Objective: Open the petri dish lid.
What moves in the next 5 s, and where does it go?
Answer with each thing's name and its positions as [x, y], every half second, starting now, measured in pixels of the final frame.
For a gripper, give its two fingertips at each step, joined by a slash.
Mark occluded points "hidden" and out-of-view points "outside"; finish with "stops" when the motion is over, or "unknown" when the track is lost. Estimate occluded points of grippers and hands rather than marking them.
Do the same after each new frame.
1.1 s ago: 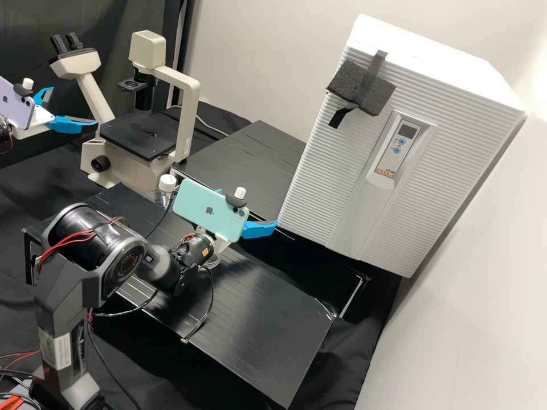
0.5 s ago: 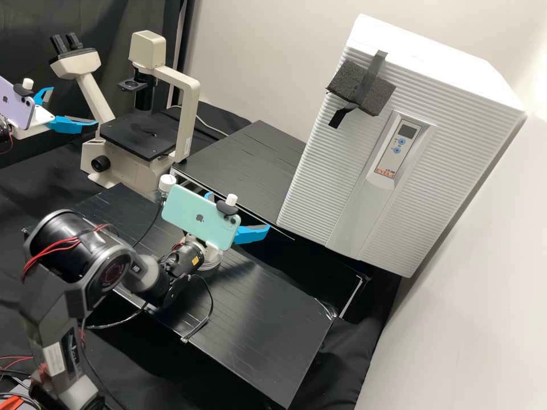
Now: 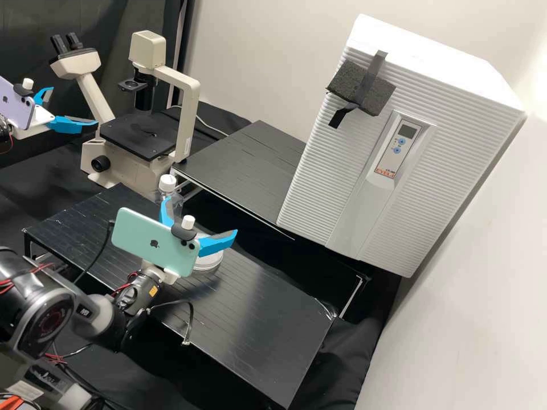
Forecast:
robot's right gripper: [234, 238]/[167, 205] [226, 236]/[158, 204] [231, 243]/[166, 210] [232, 250]/[168, 217] [231, 256]/[169, 222] [231, 255]/[169, 221] [231, 256]/[170, 221] [230, 258]/[169, 223] [223, 251]/[176, 225] stops

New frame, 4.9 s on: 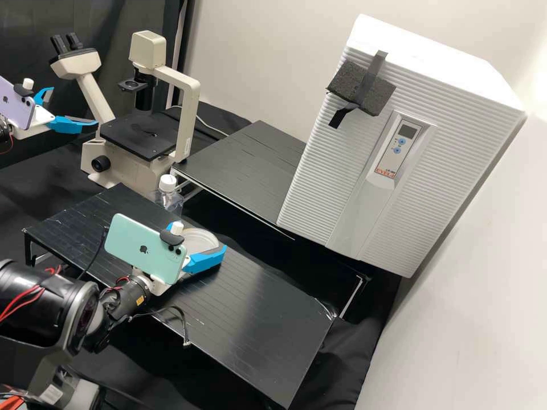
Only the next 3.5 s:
clear petri dish lid: [197, 243] [197, 243] [202, 233] [231, 261] [255, 278] [257, 284] [257, 290] [256, 290]
robot's right gripper: [227, 258]/[166, 224] [223, 250]/[177, 225] [227, 246]/[178, 219] [261, 279]/[217, 241] [277, 298]/[240, 254] [275, 302]/[240, 260] [278, 315]/[233, 260] [279, 314]/[233, 258]

